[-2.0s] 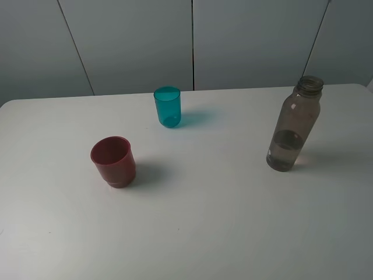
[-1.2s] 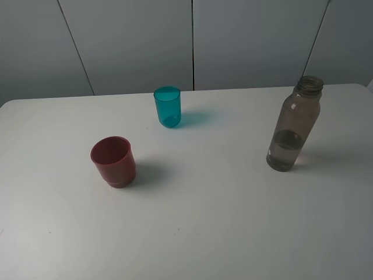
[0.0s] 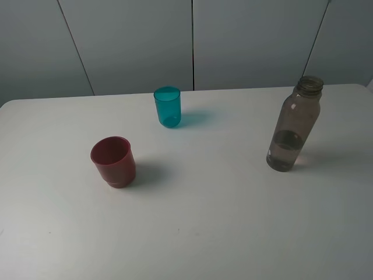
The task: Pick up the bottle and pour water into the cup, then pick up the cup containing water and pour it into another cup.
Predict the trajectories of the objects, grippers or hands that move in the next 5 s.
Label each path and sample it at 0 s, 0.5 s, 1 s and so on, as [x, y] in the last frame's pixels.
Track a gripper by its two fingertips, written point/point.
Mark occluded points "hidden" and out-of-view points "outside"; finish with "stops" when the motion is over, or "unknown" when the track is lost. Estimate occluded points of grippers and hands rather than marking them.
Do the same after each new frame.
black robot gripper: outside [347, 96]/[371, 86] [297, 144]/[331, 132] [274, 163]/[312, 151] [279, 177]/[316, 168] [282, 166]/[320, 160] [277, 162]/[314, 158] [272, 153]/[309, 151] [264, 142]/[303, 139] [261, 138]/[300, 136] [259, 136]/[299, 134]

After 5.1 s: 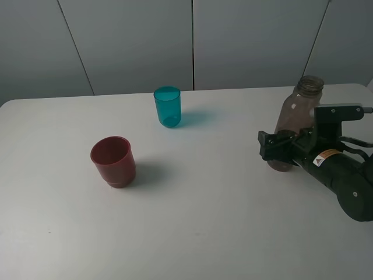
smoky transparent bottle: [294, 124] [295, 123] [294, 122] [284, 109] [264, 82] [240, 57] [216, 59] [207, 61] [207, 65] [209, 71] [210, 72]
black robot gripper: [259, 135]/[298, 134] [261, 133]/[300, 131] [263, 131]/[298, 130] [258, 122]/[288, 120] [240, 98]/[271, 96] [221, 74]/[251, 70] [203, 78]/[231, 65] [201, 80]/[223, 61] [204, 84]/[219, 60] [208, 88]/[216, 60] [212, 88]/[214, 58]

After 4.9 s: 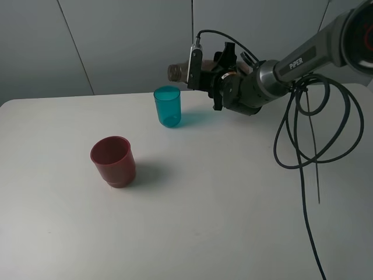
smoky transparent bottle: [210, 72] [210, 73] [210, 71] [209, 68] [209, 68] [207, 62] [205, 59] [204, 58] [203, 57] stops
black robot gripper: [212, 88]/[214, 58] [215, 87]/[213, 57] [217, 85]/[212, 55] [216, 82]/[210, 52] [217, 80]/[209, 51] [216, 75]/[206, 46] [215, 71]/[204, 42] [214, 70]/[202, 42] [214, 68]/[200, 41] [214, 66]/[198, 41] [213, 64]/[196, 40]

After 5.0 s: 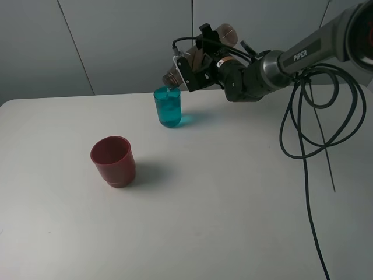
smoky transparent bottle: [201, 56] [200, 56] [200, 55] [216, 59] [233, 63] [252, 66] [272, 70] [275, 75] stops
black robot gripper: [213, 64]/[196, 40] [212, 65]/[197, 39] [210, 66]/[199, 38] [216, 74]/[223, 54] [221, 81]/[248, 69] [237, 82]/[264, 74] [253, 82]/[279, 80] [256, 86]/[282, 85] [250, 89]/[285, 87] [251, 91]/[287, 89] [249, 105]/[284, 101]

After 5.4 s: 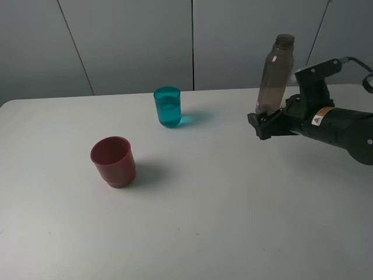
black robot gripper: [248, 117]/[282, 111] [203, 121]/[237, 98] [198, 126]/[230, 103] [194, 134]/[224, 111] [184, 129]/[212, 107] [170, 125]/[198, 103] [160, 122]/[187, 100] [156, 118]/[183, 96] [150, 114]/[176, 94] stops

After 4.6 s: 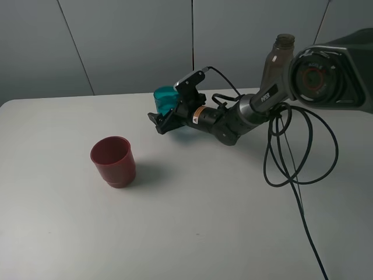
teal translucent cup: [168, 107] [168, 107] [168, 107] [168, 107] [168, 107] [168, 107] [168, 107] [166, 104] [161, 94] [154, 89] [152, 92]
black robot gripper: [148, 114]/[175, 96] [149, 111]/[177, 95] [148, 110]/[176, 95] [148, 110]/[176, 94] [147, 110]/[175, 94] [147, 110]/[175, 94] [148, 110]/[174, 95] [149, 107]/[172, 95] [143, 98]/[167, 85] [137, 97]/[163, 80] [134, 101]/[162, 82]

